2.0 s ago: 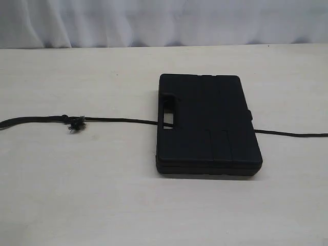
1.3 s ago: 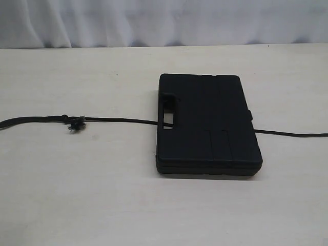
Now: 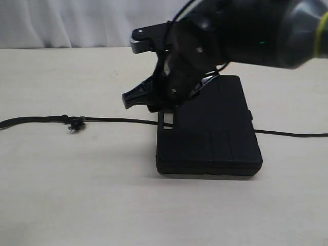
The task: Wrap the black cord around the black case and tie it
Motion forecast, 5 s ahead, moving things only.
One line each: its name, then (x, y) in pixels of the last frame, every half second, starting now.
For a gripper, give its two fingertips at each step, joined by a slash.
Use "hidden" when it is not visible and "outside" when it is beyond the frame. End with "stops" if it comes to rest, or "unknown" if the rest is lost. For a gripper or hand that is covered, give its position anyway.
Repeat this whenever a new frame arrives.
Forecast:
black plastic case: (208, 125) (208, 125) (208, 125) (208, 125) (208, 125) (208, 125) (209, 122) (211, 113) (205, 105) (210, 100) (220, 97)
black cord: (153, 123) (153, 123) (153, 123) (153, 123) (153, 123) (153, 123) (153, 121) (145, 122) stops
robot's right gripper: (150, 106)/(174, 99) (141, 115)/(162, 109) (143, 115)/(163, 111) (151, 116)/(169, 112) (151, 125)/(169, 121) (151, 120)/(169, 115) (157, 120)/(165, 118) (159, 97)/(168, 95) (180, 68)/(189, 69) (196, 60)/(203, 64) (212, 58)/(220, 61)

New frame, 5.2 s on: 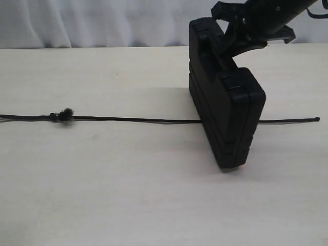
black plastic case: (224, 96) (230, 94) (230, 94) (232, 94) (233, 94) (232, 94) (229, 95) stops
robot's right gripper: (220, 58)/(229, 60) (229, 55)/(243, 56) (230, 54)/(245, 55) (238, 54)/(253, 54) (236, 53)/(251, 54) (237, 54)/(252, 55) (221, 61)/(234, 64) (223, 61)/(231, 63) stops

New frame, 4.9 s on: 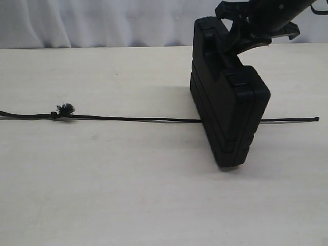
black plastic case: (227, 95) (227, 95) (227, 95) (227, 95) (228, 95) (225, 95) (229, 94) (229, 93) (227, 94) (231, 94) (238, 94)
robot's left gripper: outside outside outside (211, 19)/(211, 19) (213, 52)/(213, 52) (217, 53)/(217, 53) (221, 56)/(221, 56) (220, 56)/(220, 56) (219, 56)/(219, 56) (223, 57)/(223, 57) (224, 58)/(224, 58)
robot's right gripper: (224, 61)/(232, 62) (224, 61)/(232, 62) (224, 61)/(232, 62) (224, 61)/(232, 62) (225, 60)/(233, 62) (220, 61)/(227, 63) (224, 48)/(242, 49) (214, 53)/(230, 54) (224, 46)/(240, 45) (220, 52)/(235, 52) (230, 58)/(240, 58)

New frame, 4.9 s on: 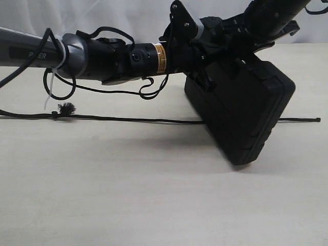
black cord: (145, 120) (144, 121) (144, 121) (144, 121) (144, 121) (144, 121) (144, 121) (155, 121) (167, 120) (187, 131) (186, 131)
robot's left gripper: (222, 57)/(222, 57) (225, 63)/(225, 63) (226, 64)/(226, 64) (226, 65)/(226, 65) (198, 88)/(198, 88) (33, 8)/(33, 8) (59, 105)/(63, 109) (54, 115)/(55, 126) (116, 116)/(120, 115) (139, 120)/(149, 123) (129, 119)/(120, 135)
robot's right gripper: (229, 58)/(239, 58) (233, 59)/(243, 58) (233, 56)/(246, 54) (233, 53)/(245, 52) (237, 53)/(249, 53) stops

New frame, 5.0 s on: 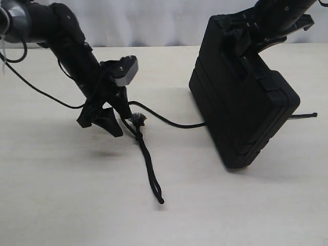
black plastic case: (242, 95) (242, 95) (242, 95) (242, 95) (242, 95) (241, 96) (237, 97) (234, 97) stops
black cord: (186, 131) (186, 131) (193, 125) (201, 118) (205, 96) (209, 90) (224, 93) (230, 97) stops
robot's left gripper: (129, 119)/(120, 135) (147, 127)/(131, 144) (138, 138)/(134, 142) (152, 107)/(152, 111) (162, 51)/(163, 56) (166, 45)/(168, 51) (216, 63)/(217, 70) (220, 70)/(220, 77) (200, 65)/(197, 97) (184, 53)/(183, 85) (167, 53)/(171, 82)
robot's right gripper: (238, 54)/(249, 53) (238, 55)/(249, 54) (238, 55)/(249, 54) (238, 55)/(249, 54) (237, 55)/(249, 54) (236, 55)/(247, 54) (228, 54)/(239, 55) (223, 55)/(234, 56) stops

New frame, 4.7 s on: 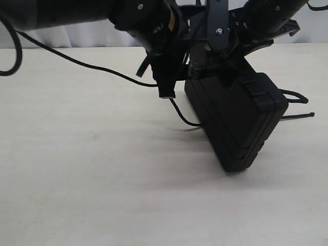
black plastic case: (234, 97) (234, 97) (235, 97) (235, 98) (227, 99) (215, 102) (196, 115) (166, 149) stops
black cord: (231, 97) (231, 97) (232, 97) (233, 100) (229, 103) (221, 107) (206, 118) (177, 143) (177, 143) (179, 138) (183, 131)
robot's left gripper: (180, 42)/(180, 75) (183, 71)/(185, 99) (192, 86)/(192, 86) (222, 92)/(222, 93) (221, 91)/(221, 96) (182, 38)/(179, 74) (150, 12)/(153, 51) (154, 72)/(156, 102) (153, 169)/(142, 198) (168, 161)/(165, 175) (181, 114)/(181, 115)
robot's right gripper: (223, 55)/(234, 56) (223, 55)/(234, 56) (223, 55)/(234, 56) (227, 56)/(238, 56) (225, 55)/(236, 56) (218, 56)/(229, 57) (173, 67)/(184, 73) (177, 52)/(195, 58) (250, 79)/(273, 81) (251, 88)/(273, 90) (268, 96)/(290, 100)

